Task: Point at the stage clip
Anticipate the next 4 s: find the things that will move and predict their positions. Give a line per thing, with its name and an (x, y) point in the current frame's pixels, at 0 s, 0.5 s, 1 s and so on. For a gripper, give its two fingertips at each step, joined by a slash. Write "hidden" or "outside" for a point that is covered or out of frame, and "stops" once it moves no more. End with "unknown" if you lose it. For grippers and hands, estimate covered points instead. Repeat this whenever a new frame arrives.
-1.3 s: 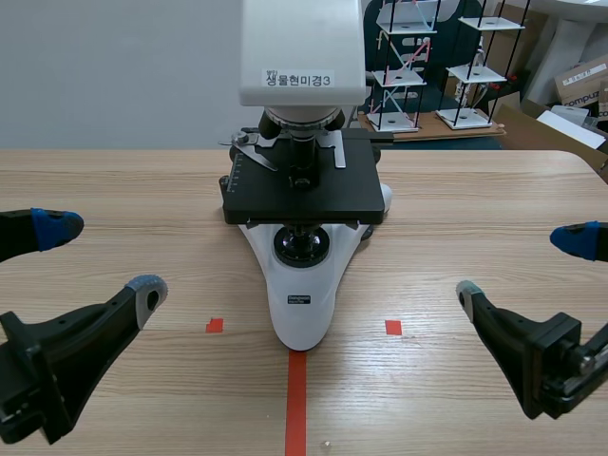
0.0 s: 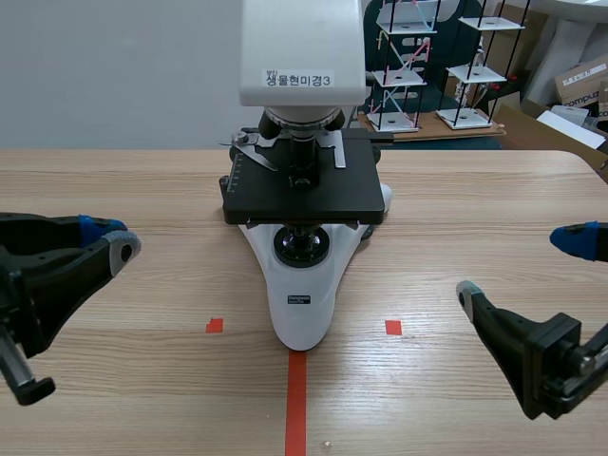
robot's left gripper: (124, 233)/(128, 237) (137, 173)/(137, 173) (182, 147)/(182, 147) (195, 142)/(195, 142) (201, 146)/(201, 146) stops

